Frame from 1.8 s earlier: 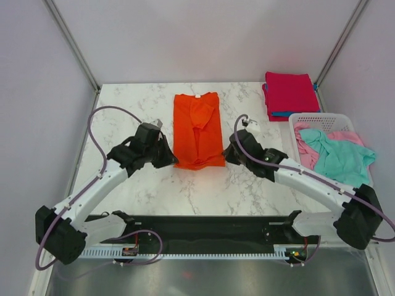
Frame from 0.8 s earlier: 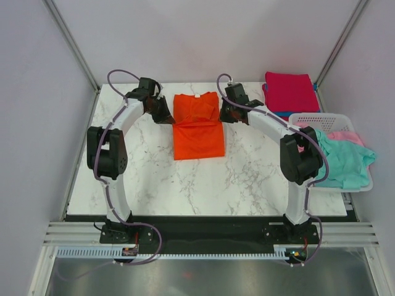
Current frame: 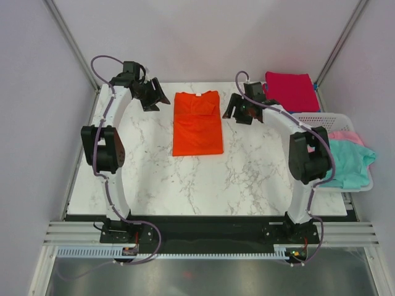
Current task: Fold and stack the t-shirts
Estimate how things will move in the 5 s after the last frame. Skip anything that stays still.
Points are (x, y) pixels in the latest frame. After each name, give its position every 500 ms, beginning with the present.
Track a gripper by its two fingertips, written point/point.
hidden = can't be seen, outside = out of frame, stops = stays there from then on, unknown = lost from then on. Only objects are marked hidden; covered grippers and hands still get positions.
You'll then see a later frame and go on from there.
orange t-shirt: (197, 124) (197, 124) (197, 124) (197, 124) (197, 124) (198, 124) (198, 125) (198, 125) (199, 129) (202, 151) (203, 173)
robot's left gripper: (160, 109)/(170, 103) (185, 149)/(190, 143) (169, 135)/(147, 136) (166, 133)/(139, 132) (169, 134)/(180, 123) (159, 164)/(173, 156) (169, 156)/(177, 151) (174, 156)/(177, 154) (179, 158)/(179, 158) (181, 174)/(181, 174) (177, 189)/(177, 189)
robot's right gripper: (223, 117)/(236, 122) (213, 158)/(225, 161) (213, 151)/(221, 154) (213, 150)/(220, 153) (215, 151)/(221, 153) (217, 152)/(222, 153) (219, 152)/(222, 153) (219, 152)/(220, 152) (221, 154)/(221, 154) (230, 175)/(230, 175) (233, 180)/(233, 180)

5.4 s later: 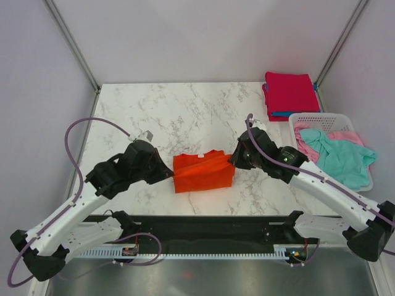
orange t-shirt: (203, 173) (202, 170) (202, 159) (202, 159) (201, 159) (202, 162) (203, 162) (198, 165) (195, 167) (218, 138) (266, 104)
robot's left gripper: (172, 173)/(172, 173) (169, 158)/(169, 158) (174, 142)/(174, 142) (165, 129)/(177, 123) (180, 166)/(191, 163) (175, 169)/(186, 166) (160, 157)/(174, 157) (150, 167)/(164, 167) (148, 165)/(162, 164) stops
robot's right gripper: (230, 160)/(230, 160) (228, 152)/(228, 152) (220, 137)/(220, 137) (222, 124)/(237, 127) (215, 164)/(218, 165) (211, 172)/(223, 174) (224, 135)/(240, 138) (220, 145)/(234, 150) (213, 160)/(213, 160) (229, 121)/(229, 121) (265, 93)/(265, 93)

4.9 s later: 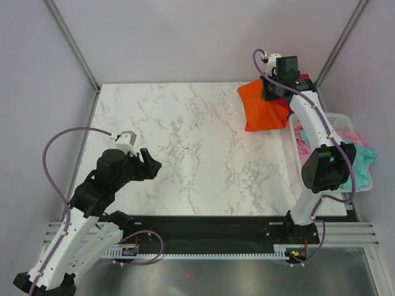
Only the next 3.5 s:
orange t-shirt: (265, 105) (274, 94) (283, 86) (288, 87) (291, 87) stops
robot's right gripper: (263, 96)/(263, 96) (280, 80)/(280, 80) (290, 70)/(290, 70) (298, 75)/(298, 75) (305, 76)/(305, 76) (296, 78)/(312, 73) (330, 45)/(354, 47) (293, 77)/(315, 86)

